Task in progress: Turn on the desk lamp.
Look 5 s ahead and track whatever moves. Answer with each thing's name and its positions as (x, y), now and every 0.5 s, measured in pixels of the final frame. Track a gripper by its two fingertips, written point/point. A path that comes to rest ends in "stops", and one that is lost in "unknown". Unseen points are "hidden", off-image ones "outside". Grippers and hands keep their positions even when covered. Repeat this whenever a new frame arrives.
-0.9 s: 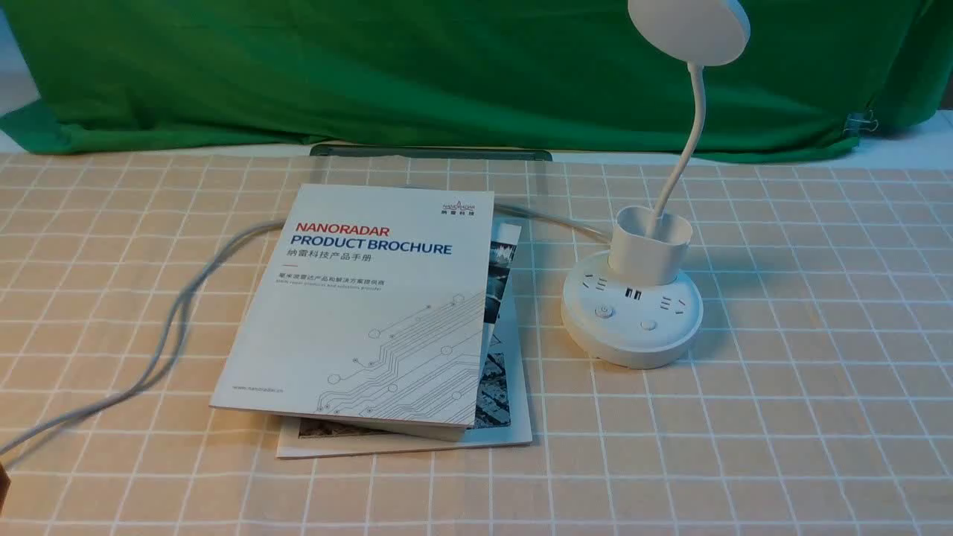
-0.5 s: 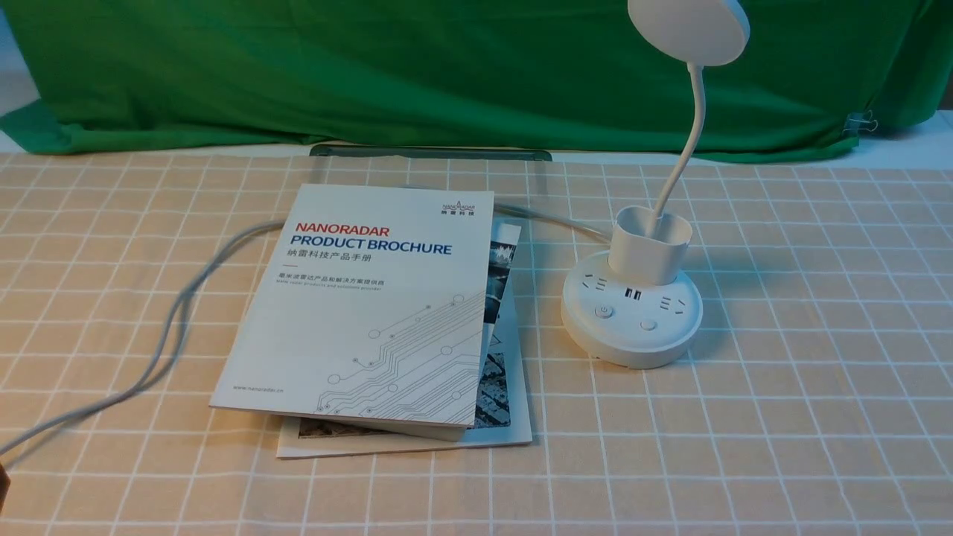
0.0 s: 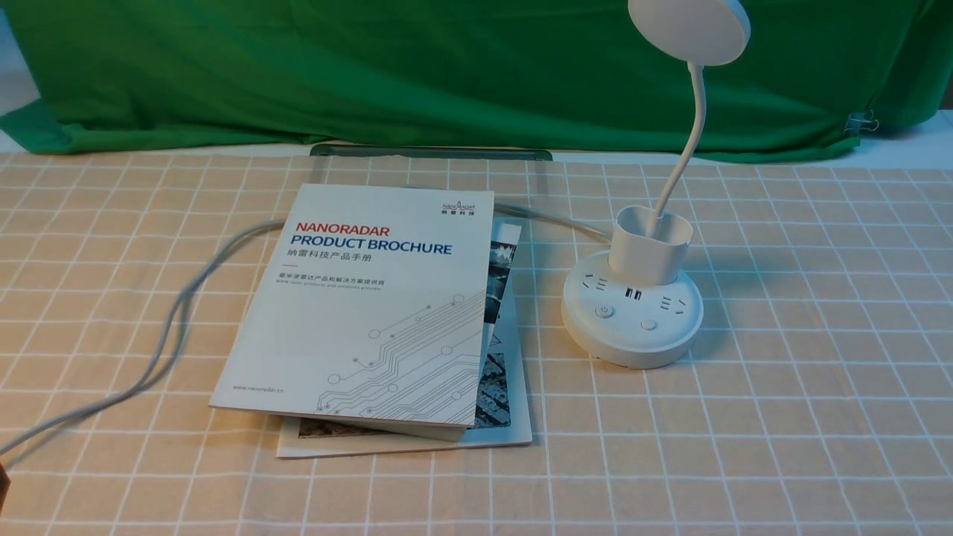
robot's right gripper: outside outside outside outside outside (803, 283)/(806, 280) (695, 305)/(698, 303) (668, 303)/(671, 300) (654, 309)/(660, 305) (651, 320)/(657, 315) (649, 325)/(656, 320)

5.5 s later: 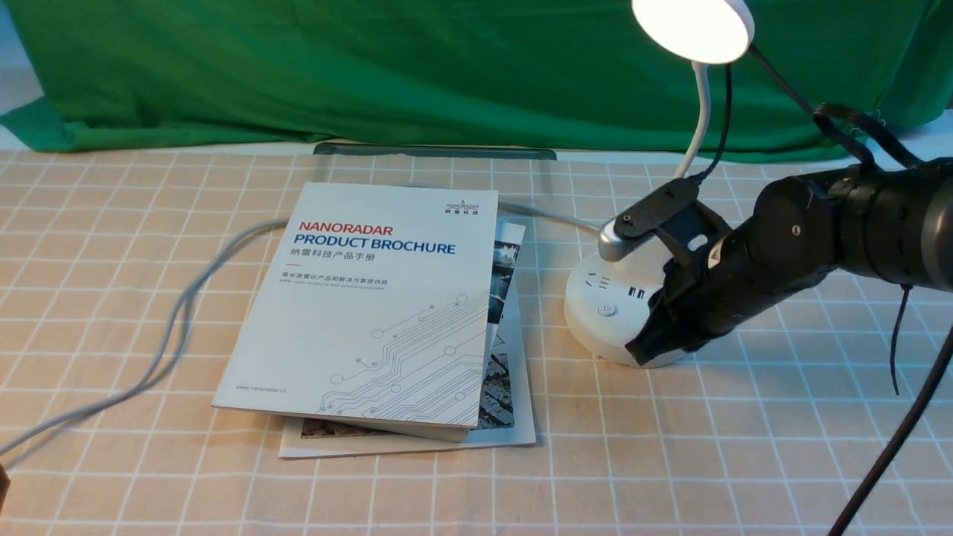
robot's right gripper: (653, 331)/(660, 326) (792, 247)/(804, 241) outside outside outside outside stops

